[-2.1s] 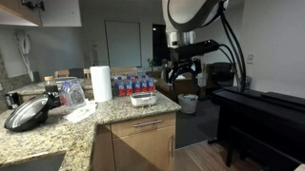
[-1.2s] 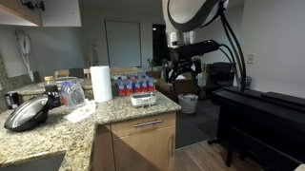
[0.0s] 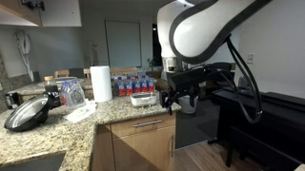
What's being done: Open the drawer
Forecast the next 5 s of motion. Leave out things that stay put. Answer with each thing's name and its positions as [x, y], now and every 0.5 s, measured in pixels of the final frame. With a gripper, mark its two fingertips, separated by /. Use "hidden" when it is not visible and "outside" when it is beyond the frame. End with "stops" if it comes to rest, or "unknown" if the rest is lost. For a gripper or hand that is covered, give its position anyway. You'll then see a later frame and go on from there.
gripper: [191, 106]/[172, 113] [189, 121]/[169, 129] [189, 120]/[174, 133] [182, 114]/[172, 130] [174, 114]/[168, 131] [173, 115]/[167, 132] [168, 119]/[164, 137] [163, 115]/[162, 131] [154, 117]/[156, 133] [151, 123]/[153, 139] [151, 123]/[152, 139]

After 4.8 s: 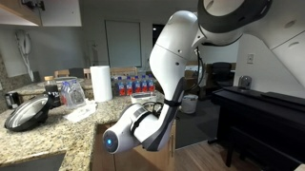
gripper: [151, 123]/[152, 138] [151, 125]/[153, 141] [152, 125]/[157, 140] [150, 123]/[156, 136] [150, 123]/[156, 136] [149, 128]/[156, 141] [151, 132]/[159, 144] [147, 130]/[154, 141] [144, 122]/[150, 133] [148, 117]/[153, 128] [147, 116]/[151, 127]

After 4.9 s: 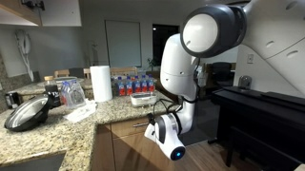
gripper: [147, 116]/[151, 127] [148, 120]/[152, 132] [147, 118]/[150, 129] [146, 122]/[149, 129] [146, 122]/[147, 124] [146, 122]/[147, 124] [146, 122]/[147, 124] [146, 122]/[147, 124] [146, 122]/[147, 124] [140, 148]/[140, 150] [133, 158]/[134, 161]

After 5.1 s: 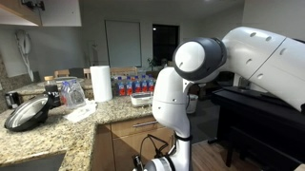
gripper: [133, 157]/[134, 161] [133, 145]/[135, 156] [134, 136]/[137, 149] [137, 128]/[140, 141] [142, 121]/[144, 132] [147, 119]/[150, 127] [148, 121]/[149, 124] [146, 126]/[147, 127] [143, 123]/[145, 127] stops

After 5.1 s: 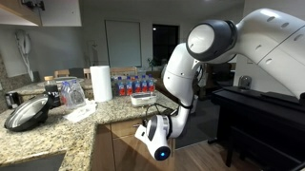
gripper: [143, 120]/[145, 129] [144, 123]/[144, 125] [144, 123]/[144, 125] [144, 123]/[144, 125] [144, 123]/[144, 125] [144, 124]/[144, 126] [139, 138]/[139, 140] [140, 134]/[141, 139] [140, 123]/[141, 134] [141, 117]/[143, 129] [145, 118]/[148, 130]

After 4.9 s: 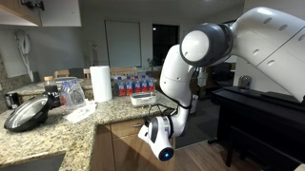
gripper: [144, 118]/[147, 130] [147, 118]/[150, 126] [147, 121]/[148, 124] [147, 121]/[147, 123] [147, 121]/[147, 123] [147, 121]/[147, 123] [147, 122]/[148, 124] [147, 126]/[147, 128] [136, 151]/[136, 152] [137, 143]/[138, 149] [140, 131]/[143, 143]

